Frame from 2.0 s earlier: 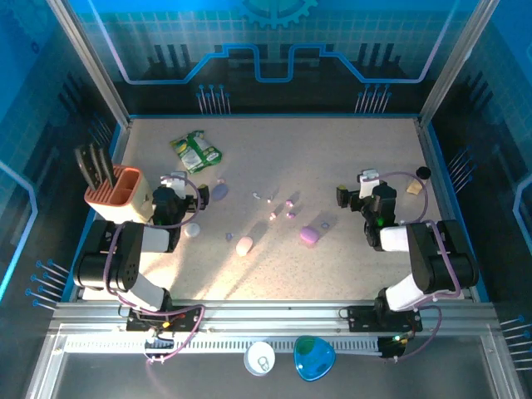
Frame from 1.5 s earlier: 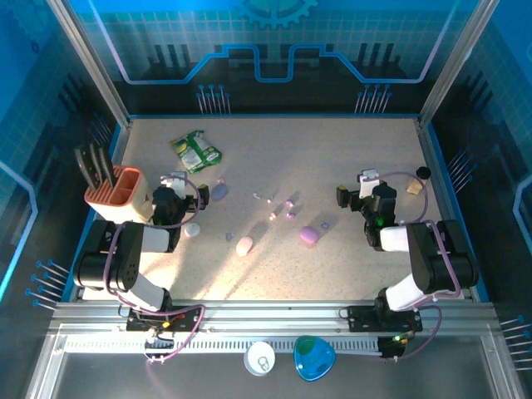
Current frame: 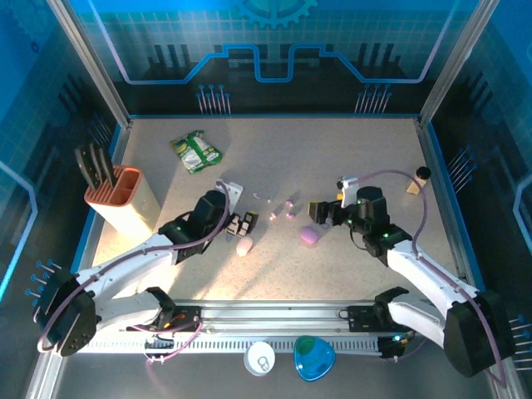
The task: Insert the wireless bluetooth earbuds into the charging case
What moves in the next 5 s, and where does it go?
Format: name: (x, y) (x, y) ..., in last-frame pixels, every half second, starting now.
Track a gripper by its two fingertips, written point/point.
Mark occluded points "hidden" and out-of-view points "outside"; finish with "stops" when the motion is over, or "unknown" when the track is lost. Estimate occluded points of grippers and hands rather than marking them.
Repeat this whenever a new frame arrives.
pink charging case: (244, 246) hidden hidden hidden (264, 235) (279, 233) (281, 234) (283, 234) (285, 230) (296, 204) (301, 196)
robot's left gripper: (224, 200)/(251, 213) (224, 238)/(247, 249) (233, 248)/(249, 255) (241, 248)/(250, 252) (259, 235)/(267, 242) (279, 232)/(283, 242) (279, 234)/(282, 244) (280, 234)/(283, 244) (281, 226)/(287, 243) (281, 196)/(297, 224) (289, 194)/(299, 218)
robot's right gripper: (313, 203)/(337, 197) (306, 228)/(330, 224) (308, 226)/(333, 224) (309, 227)/(333, 225) (302, 231)/(320, 230) (293, 232)/(302, 235) (287, 231)/(295, 235) (287, 229)/(294, 232) (289, 226)/(291, 227) (304, 201)/(305, 203) (312, 191)/(311, 195)

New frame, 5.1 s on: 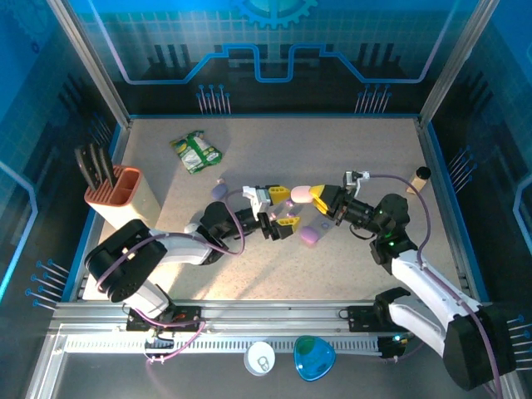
pink charging case: (303, 195) (302, 193) (299, 195) (298, 196) (298, 196) (298, 196) (298, 197) (293, 203) (284, 210) (285, 214) (285, 215)
robot's left gripper: (292, 194)/(300, 217) (298, 191)/(304, 213) (301, 192)/(305, 208) (302, 193)/(305, 208) (303, 192)/(306, 207) (303, 193)/(307, 207) (304, 195)/(306, 206) (295, 202)/(298, 212) (287, 210)/(290, 219) (288, 216)/(290, 225) (288, 217)/(290, 226)
robot's right gripper: (312, 190)/(311, 194) (312, 189)/(310, 192) (309, 191)/(307, 194) (308, 194)/(306, 197) (308, 192)/(306, 196) (308, 192)/(306, 196) (308, 193)/(306, 196) (323, 190)/(323, 197) (302, 212)/(318, 190) (289, 220)/(303, 194) (284, 225)/(296, 196)

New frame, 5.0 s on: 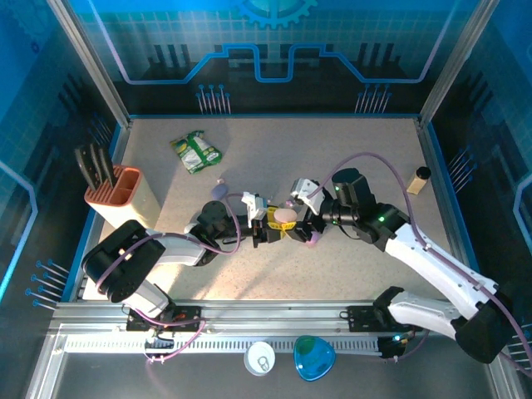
pink charging case: (285, 215) (283, 213) (276, 209) (259, 198) (245, 187) stops
robot's left gripper: (288, 217)/(290, 226) (287, 215)/(288, 224) (284, 216)/(285, 225) (260, 200)/(264, 208) (249, 189)/(253, 197) (246, 188)/(250, 197) (247, 189)/(251, 198) stops
robot's right gripper: (285, 224)/(296, 196) (284, 213)/(300, 187) (286, 203)/(305, 178) (301, 197)/(319, 193) (272, 208)/(295, 210) (267, 207)/(278, 209) (265, 211)/(276, 213) (263, 212)/(271, 214) (265, 214)/(271, 216) (266, 216)/(271, 217) (282, 210)/(287, 210)

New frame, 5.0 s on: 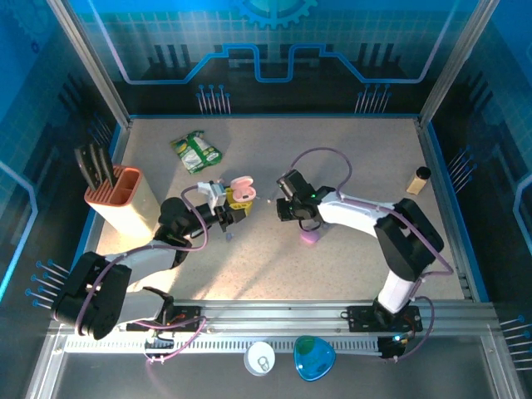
pink charging case: (243, 189) (246, 195) (250, 201) (249, 201) (244, 194) (238, 187) (229, 178) (220, 168) (217, 165) stops
pink earbud: hidden hidden (256, 198) (249, 205) (242, 199) (235, 193) (226, 185) (216, 175) stops
robot's left gripper: (247, 192)/(251, 201) (250, 200)/(254, 208) (253, 206)/(256, 215) (253, 206)/(256, 214) (253, 205)/(256, 213) (249, 199)/(252, 207) (225, 172)/(231, 179) (222, 170)/(228, 177) stops
robot's right gripper: (283, 210)/(288, 209) (287, 200)/(291, 197) (260, 195)/(263, 191) (255, 204)/(258, 200) (252, 209)/(261, 195) (276, 183)/(291, 174) (250, 175)/(264, 173) (223, 180)/(233, 179) (217, 179)/(226, 179) (220, 181)/(226, 181) (225, 184)/(229, 183)

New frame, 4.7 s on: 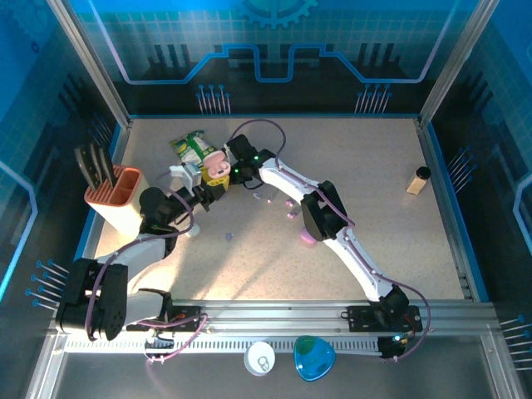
pink charging case: (216, 165) (216, 165) (217, 166) (218, 169) (217, 170) (216, 170) (209, 167) (207, 166) (207, 166) (207, 166) (201, 163)
pink earbud: (214, 171) (214, 172) (214, 173) (214, 176) (214, 177) (213, 176) (207, 174) (205, 173) (205, 173) (204, 172) (199, 171)
robot's left gripper: (221, 168)/(228, 175) (221, 168)/(228, 175) (222, 169)/(228, 176) (222, 172)/(228, 180) (221, 174)/(227, 181) (221, 173)/(227, 180) (214, 171)/(220, 177) (211, 169)/(218, 175) (211, 169)/(218, 175) (211, 170)/(218, 176) (206, 167)/(213, 172)
robot's right gripper: (221, 181)/(226, 181) (232, 187)/(237, 187) (256, 195)/(260, 194) (274, 234)/(280, 233) (268, 237)/(279, 237) (253, 246)/(265, 245) (266, 239)/(275, 231) (267, 241)/(271, 230) (265, 237)/(269, 228) (263, 232)/(275, 223) (265, 233)/(276, 227)

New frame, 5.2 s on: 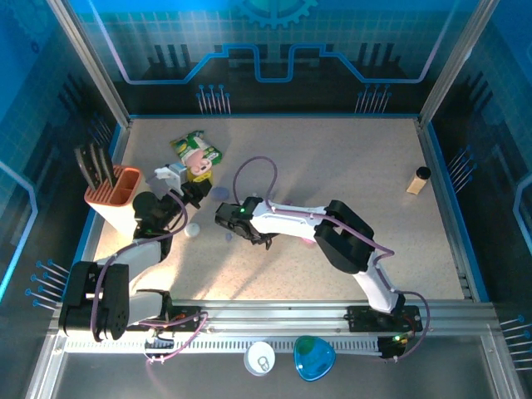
pink charging case: (198, 162) (196, 161) (197, 161) (204, 164) (235, 175) (260, 184) (268, 187) stops
pink earbud: (196, 170) (194, 169) (195, 169) (202, 171) (232, 181) (253, 188) hidden hidden hidden hidden hidden
robot's left gripper: (203, 166)/(210, 171) (201, 166)/(208, 170) (200, 165)/(208, 170) (204, 167)/(212, 172) (239, 179)/(245, 186) (268, 187)/(273, 195) (275, 191)/(279, 199) stops
robot's right gripper: (268, 232)/(277, 227) (269, 232)/(276, 228) (269, 233)/(274, 230) (275, 228)/(280, 226) (282, 208)/(287, 208) (274, 196)/(279, 195) (268, 193)/(272, 192) (264, 187)/(269, 187) stops

